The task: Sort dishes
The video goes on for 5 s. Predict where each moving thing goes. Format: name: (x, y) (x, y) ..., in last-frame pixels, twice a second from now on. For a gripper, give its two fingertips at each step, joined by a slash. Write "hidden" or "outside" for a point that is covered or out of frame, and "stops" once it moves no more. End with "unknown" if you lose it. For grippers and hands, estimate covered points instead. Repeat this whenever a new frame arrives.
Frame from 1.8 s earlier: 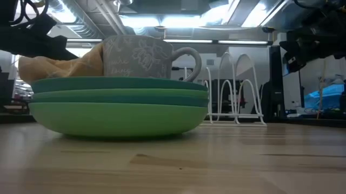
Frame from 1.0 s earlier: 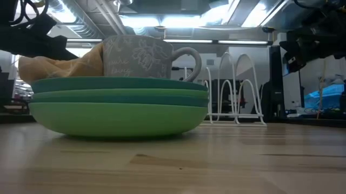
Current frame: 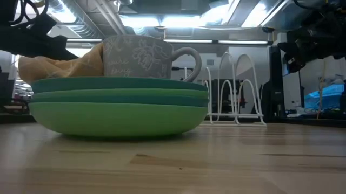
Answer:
orange checked cloth: (77, 69) (77, 69) (77, 69) (77, 69) (77, 69) (77, 69) (77, 69) (77, 70) (82, 69) (97, 58) (103, 52)
robot's left gripper: (81, 60)/(82, 60) (82, 59)/(82, 59) (87, 31)/(87, 31) (88, 21)/(88, 21) (94, 13)/(92, 8) (101, 15)/(94, 2) (102, 51)/(96, 41) (100, 77)/(97, 68) (110, 81)/(109, 80) (119, 29)/(119, 29) outside
robot's right gripper: (292, 35)/(280, 47) (284, 36)/(274, 46) (283, 18)/(273, 29) stops

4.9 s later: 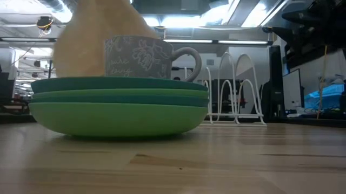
orange checked cloth: (106, 47) (87, 71) (68, 95) (65, 100) stops
gray floral mug: (147, 69) (147, 69) (147, 69) (147, 69) (147, 69) (145, 69) (144, 72) (144, 72) (146, 71) (138, 60) (136, 44)
robot's left gripper: outside outside (98, 57)/(99, 57) (95, 70)/(100, 70) (97, 60)/(102, 60) stops
robot's right gripper: (283, 17)/(273, 30) (280, 18)/(272, 32) (274, 15)/(266, 29) (258, 15)/(250, 31) (213, 17)/(206, 35) (207, 18)/(196, 42) (196, 44)/(192, 61) (193, 60)/(189, 75) (185, 61)/(182, 72) (172, 39)/(170, 45) (164, 30)/(164, 35)

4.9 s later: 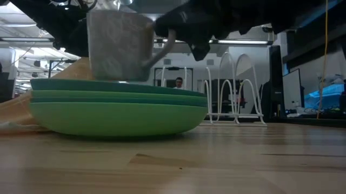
gray floral mug: (127, 46) (171, 39) (227, 67) (236, 100) (242, 105) (245, 106) (247, 106) (250, 106) (254, 106) (260, 105) (264, 105)
robot's left gripper: (97, 60)/(102, 59) (97, 60)/(102, 59) (97, 60)/(102, 59) (97, 60)/(102, 59) (97, 60)/(101, 60) (98, 59)/(101, 60) (98, 58)/(100, 60) (103, 40)/(106, 38) (90, 17)/outside (59, 53)/(40, 37) (48, 83)/(22, 77)
robot's right gripper: (160, 25)/(159, 31) (202, 15)/(200, 19) (252, 44)/(251, 47) (259, 82)/(258, 85) (271, 90)/(269, 95) (281, 92)/(277, 97) (285, 90)/(280, 99) (298, 87)/(292, 99) (296, 83)/(290, 95) (308, 79)/(302, 93) (307, 79)/(301, 93)

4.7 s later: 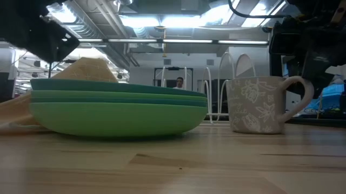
orange checked cloth: (65, 100) (65, 100) (61, 100) (58, 100) (55, 101) stops
teal plate: (117, 99) (118, 99) (113, 92) (107, 85) (102, 78) (112, 61) (124, 42) (143, 24) (151, 30) (159, 20) (163, 25)
light green plate: (119, 108) (119, 108) (113, 108) (106, 109) (100, 109) stops
teal plate: (119, 115) (119, 115) (112, 114) (106, 114) (99, 114) stops
light green plate: (118, 120) (118, 120) (112, 119) (105, 119) (99, 118) stops
robot's left gripper: (51, 61)/(26, 49) (47, 95)/(19, 92) (54, 102)/(31, 103) (48, 101)/(46, 101) (60, 65)/(59, 65) (79, 21)/(79, 21) outside outside outside outside outside
robot's right gripper: (309, 79)/(303, 93) (305, 80)/(299, 94) (307, 76)/(299, 96) (322, 71)/(311, 94) (324, 71)/(313, 94) (330, 91)/(321, 109) (339, 75)/(328, 96) (339, 78)/(326, 96) (323, 90)/(309, 102) (314, 92)/(301, 102) (305, 94)/(294, 101)

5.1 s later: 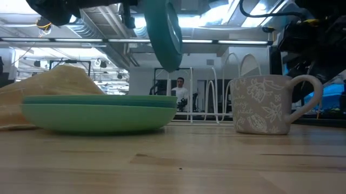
teal plate: (163, 27) (159, 63) (147, 84) stops
white wire dish rack: (216, 93) (202, 92) (182, 91) stops
robot's left gripper: outside (158, 23)/(158, 23) (154, 48)/(154, 47) (151, 48)/(154, 43) (148, 26)/(151, 20) (152, 37)/(155, 32) (146, 48)/(150, 45) (144, 40)/(148, 38) (143, 54)/(148, 50) (142, 62)/(146, 58) (148, 50)/(148, 49)

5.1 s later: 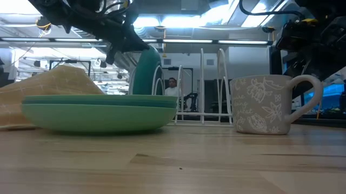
teal plate: (148, 82) (147, 84) (141, 86) stops
robot's left gripper: (149, 48)/(149, 48) (147, 48)/(147, 48) (130, 56)/(130, 56) (125, 63)/(125, 63) (122, 54)/(122, 53) (116, 36)/(116, 35) (109, 17)/(109, 16) (113, 61)/(109, 42) (79, 72)/(61, 52) (79, 108)/(61, 101) (73, 110)/(64, 107)

